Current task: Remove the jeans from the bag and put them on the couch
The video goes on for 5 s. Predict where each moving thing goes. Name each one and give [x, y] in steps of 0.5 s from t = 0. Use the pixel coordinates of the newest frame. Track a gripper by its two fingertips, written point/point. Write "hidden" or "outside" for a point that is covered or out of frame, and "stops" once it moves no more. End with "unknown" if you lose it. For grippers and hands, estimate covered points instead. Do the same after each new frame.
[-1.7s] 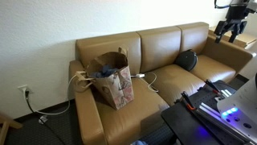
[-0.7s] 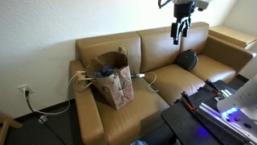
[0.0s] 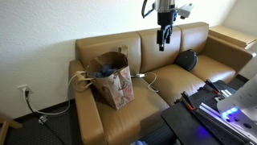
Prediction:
gripper: [167, 43]/[162, 50] [138, 41]/[133, 46] [132, 43]/[126, 48] [110, 49]/[101, 51] [109, 51]/[99, 53] [107, 57]/[97, 58] [109, 58]/[98, 62] [110, 61]/[100, 64] [111, 65]/[101, 69] [114, 68]/[104, 72] [114, 69]/[104, 74]

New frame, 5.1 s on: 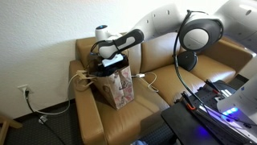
blue jeans: [109, 79] [109, 79] [107, 75] [100, 67] [95, 58] [91, 49] [98, 48] [101, 45] [110, 39] [124, 29] [144, 22]
gripper: [113, 70]/[105, 74] [109, 71]/[106, 73] [101, 68]/[100, 68] [88, 47]/[87, 47] [76, 26]/[75, 26] [72, 10]/[70, 9] outside outside outside outside outside

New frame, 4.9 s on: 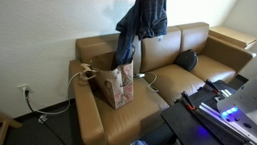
blue jeans: [140, 23] [154, 20] [192, 18] [196, 21] [204, 24] [215, 28] [206, 29] [187, 28] [167, 28] [164, 35] [166, 44]
brown paper bag: [114, 79] [114, 79] [118, 77] [122, 76] [120, 76] [118, 77] [116, 78] [114, 78] stops

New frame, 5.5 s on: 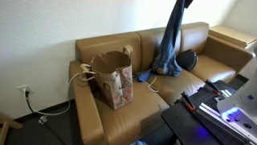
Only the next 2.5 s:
blue jeans: [167, 53] [167, 51] [165, 55] [165, 57] [165, 60] [165, 60]
gripper: outside outside [172, 21]/[173, 20] [171, 25]/[171, 24] [176, 37]/[176, 36] [177, 34]/[177, 33]

